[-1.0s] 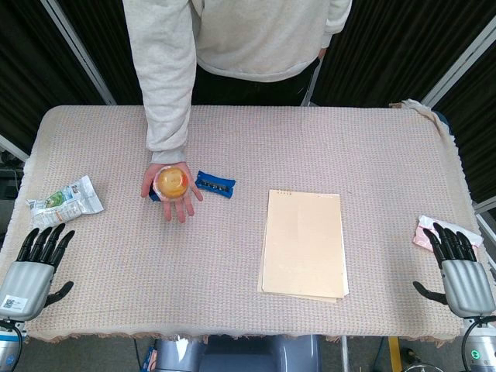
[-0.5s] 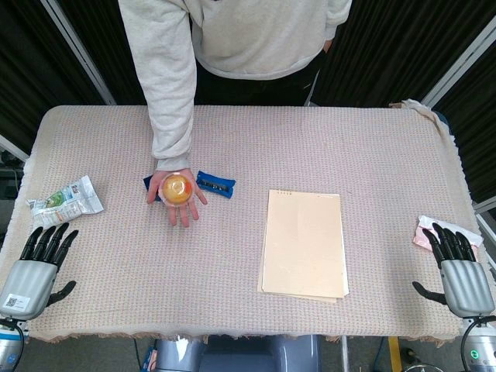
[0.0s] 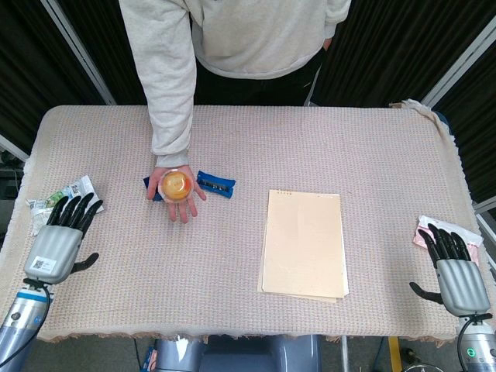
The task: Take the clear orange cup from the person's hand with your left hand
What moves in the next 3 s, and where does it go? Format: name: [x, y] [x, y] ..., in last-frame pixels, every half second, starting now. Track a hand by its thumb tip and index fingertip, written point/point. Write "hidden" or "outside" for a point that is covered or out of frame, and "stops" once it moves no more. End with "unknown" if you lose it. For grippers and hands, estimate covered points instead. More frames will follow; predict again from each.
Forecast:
clear orange jelly cup: [175, 186] [172, 187] [171, 187] hidden [169, 186] [157, 206] [135, 249]
left robot hand: [98, 255]/[102, 202] [142, 229]/[151, 180] [171, 212]/[180, 168] [174, 204]/[180, 172] [176, 199]/[180, 169] [159, 219]/[165, 190] [136, 261]/[146, 234]
person's hand: [149, 198]/[173, 220] [147, 198]/[168, 222] [145, 198]/[167, 222] [139, 199]/[162, 225] [143, 200]/[165, 225] [144, 196]/[166, 222] [145, 197]/[168, 219]

